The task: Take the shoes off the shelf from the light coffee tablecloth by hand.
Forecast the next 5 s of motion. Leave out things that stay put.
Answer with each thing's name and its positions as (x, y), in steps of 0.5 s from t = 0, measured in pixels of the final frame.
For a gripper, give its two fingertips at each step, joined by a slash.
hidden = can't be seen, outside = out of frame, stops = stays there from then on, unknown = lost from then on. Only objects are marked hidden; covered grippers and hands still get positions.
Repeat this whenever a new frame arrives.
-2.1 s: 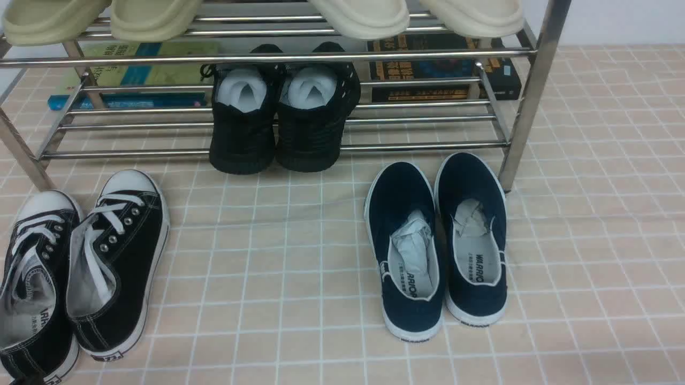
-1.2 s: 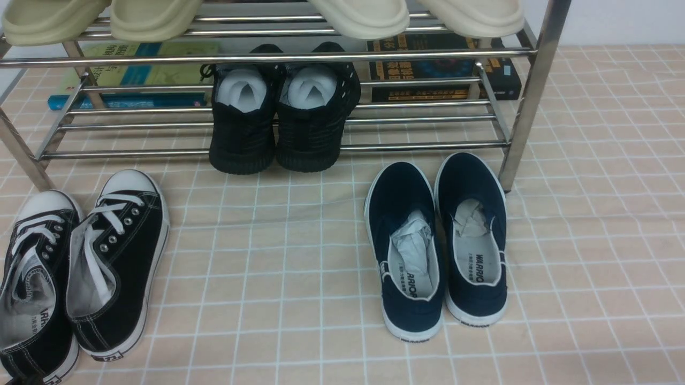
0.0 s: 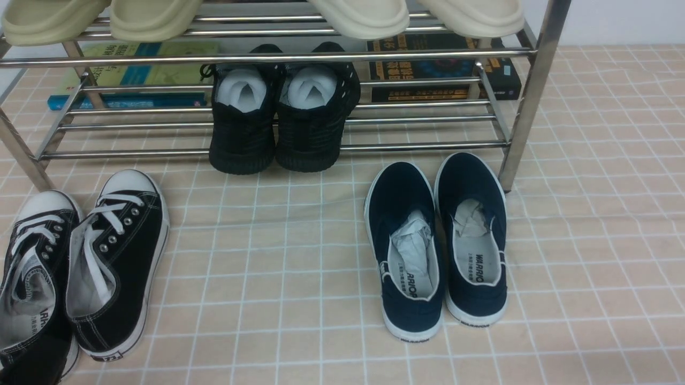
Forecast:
black knit sneaker: (245, 111) (245, 111) (245, 111) (245, 111) (245, 111) (245, 111) (243, 114) (187, 134) (158, 187) (176, 233) (194, 263)
robot's left gripper: (51, 365)/(53, 353) (9, 277)/(9, 277) (113, 214)/(126, 206) (166, 116)/(197, 91) (193, 121)/(219, 96) (205, 128)/(227, 103) (216, 122)/(218, 121) (161, 117)/(163, 116) (102, 145)/(105, 144) (162, 206)/(163, 205) (166, 267)/(169, 264)

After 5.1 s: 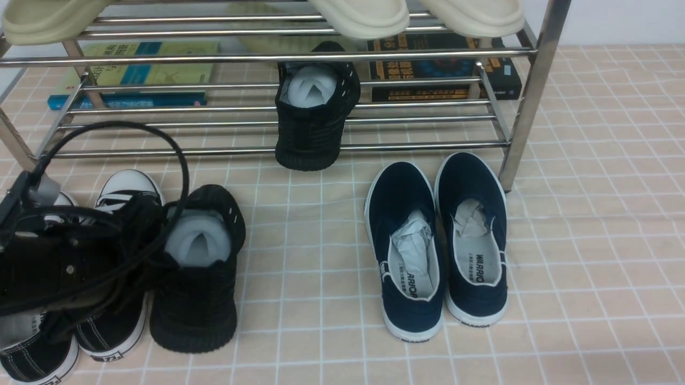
black knit sneaker: (198, 269) (198, 283) stops
black knit sneaker: (316, 108) (316, 108) (316, 108) (316, 108) (316, 108) (316, 108) (316, 108) (316, 108) (289, 118) (243, 189) (269, 230)
robot's left gripper: (166, 273)/(171, 266) (146, 205)/(170, 187) (126, 181)/(126, 181) (151, 184)/(155, 182) (239, 134)/(253, 129) (258, 108)/(290, 92) (266, 106)/(297, 89) (280, 124)/(304, 111) (264, 114)/(266, 113) (196, 121)/(198, 120) (238, 219)/(240, 218)

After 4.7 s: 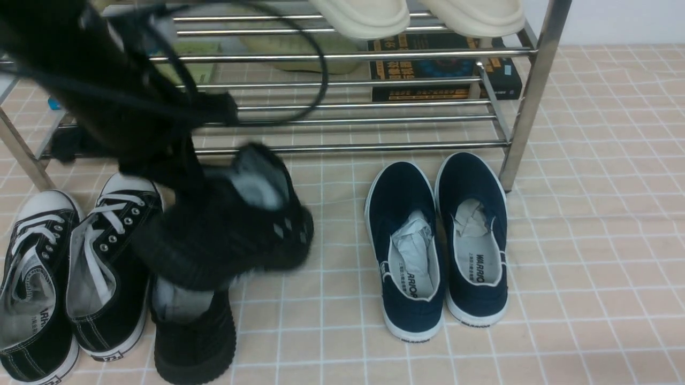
black knit sneaker: (227, 221) (296, 236) (289, 207) (290, 238) (297, 259) stops
robot's left gripper: (197, 186)/(199, 186) (258, 226)/(260, 224) (257, 204)/(258, 203) (259, 239)/(261, 237) (260, 265)/(273, 252) (232, 229)/(244, 227) (131, 339)/(131, 339) (110, 360)/(111, 361) (95, 347)/(98, 348) (37, 376)/(41, 376) outside

